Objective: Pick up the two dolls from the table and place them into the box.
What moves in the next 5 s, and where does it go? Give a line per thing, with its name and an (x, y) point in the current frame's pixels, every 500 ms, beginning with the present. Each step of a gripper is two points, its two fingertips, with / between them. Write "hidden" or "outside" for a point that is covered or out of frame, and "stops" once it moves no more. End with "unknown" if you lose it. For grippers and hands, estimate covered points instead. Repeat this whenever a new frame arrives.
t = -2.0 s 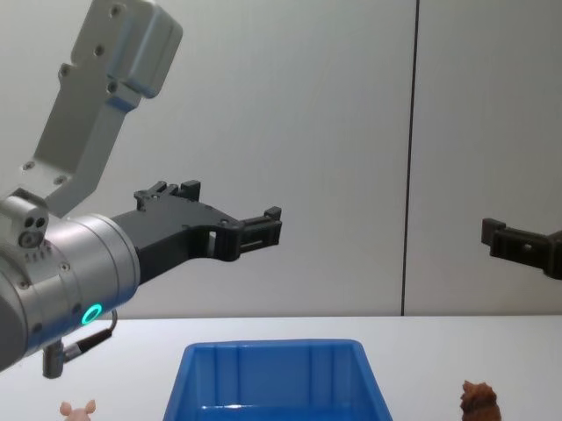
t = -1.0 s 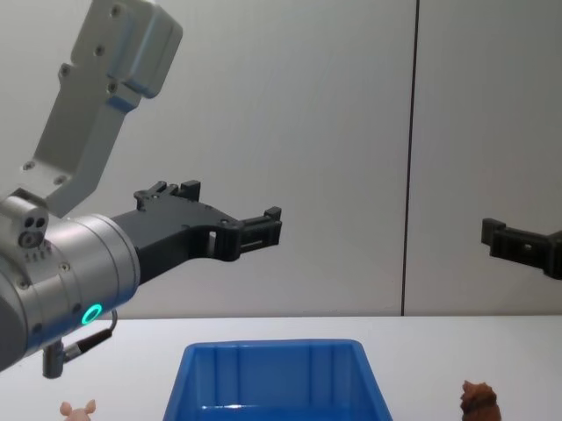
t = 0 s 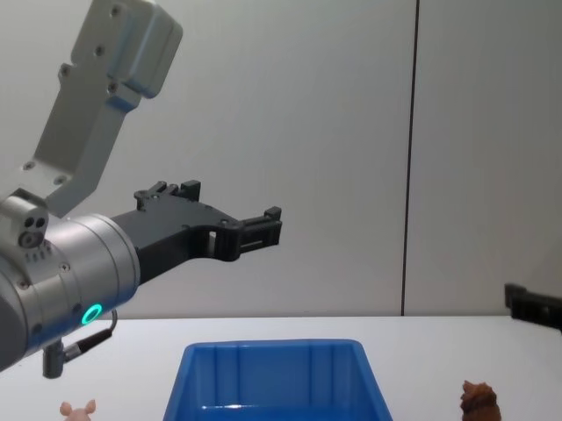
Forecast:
blue round toy: hidden hidden hidden hidden hidden hidden (496, 347) (412, 330) (320, 358) (235, 410) (220, 416)
right gripper: (511, 297)/(560, 282) (532, 352)/(560, 340) (537, 390)/(560, 377) outside outside outside (479, 336)/(520, 330) (395, 317)/(436, 310) (301, 346)/(342, 334) (257, 371)/(301, 344) (286, 358)/(350, 325)

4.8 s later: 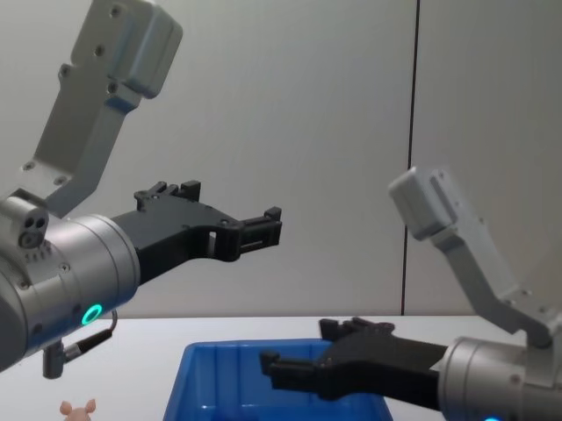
blue round toy: (225, 418) (212, 412) stops
brown toy lion: hidden (480, 403) (480, 403) (480, 403) (480, 403) (480, 403) (475, 391) (455, 360) (399, 317) (351, 306) hidden
right gripper: (267, 365)/(328, 331) (314, 347)/(383, 316) (385, 357)/(462, 328) (422, 395)/(504, 370) (445, 419)/(528, 417) outside outside (449, 399)/(493, 396) (394, 360)/(439, 353) (312, 363)/(359, 348) (260, 373)/(320, 343)

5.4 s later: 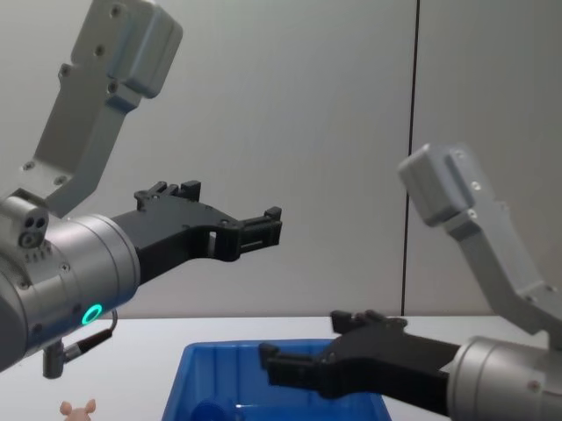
pink toy pig: (77, 412) (77, 412) (77, 412) (77, 412) (77, 412) (77, 412) (77, 412) (77, 412) (77, 412) (77, 412) (82, 400)
left gripper: (192, 195)/(275, 225) (192, 195)/(275, 225) (191, 196)/(273, 226) (174, 207)/(257, 234) (121, 242)/(209, 261) (54, 303)/(149, 310) (21, 361)/(118, 363) (25, 396)/(119, 396) (37, 418)/(128, 418) outside outside
right gripper: (266, 358)/(339, 323) (342, 351)/(420, 319) (414, 347)/(498, 320) (465, 359)/(552, 335) (480, 363)/(560, 340) (486, 365)/(560, 341) stops

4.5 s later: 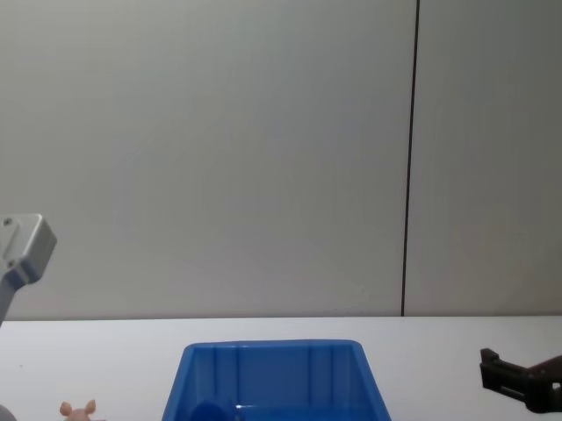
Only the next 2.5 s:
pink toy pig: (77, 412) (82, 400) (87, 388) (112, 359) (166, 304) (210, 261)
left gripper: outside outside outside (88, 366)/(131, 370) (143, 309)/(183, 314) (186, 263)/(225, 268)

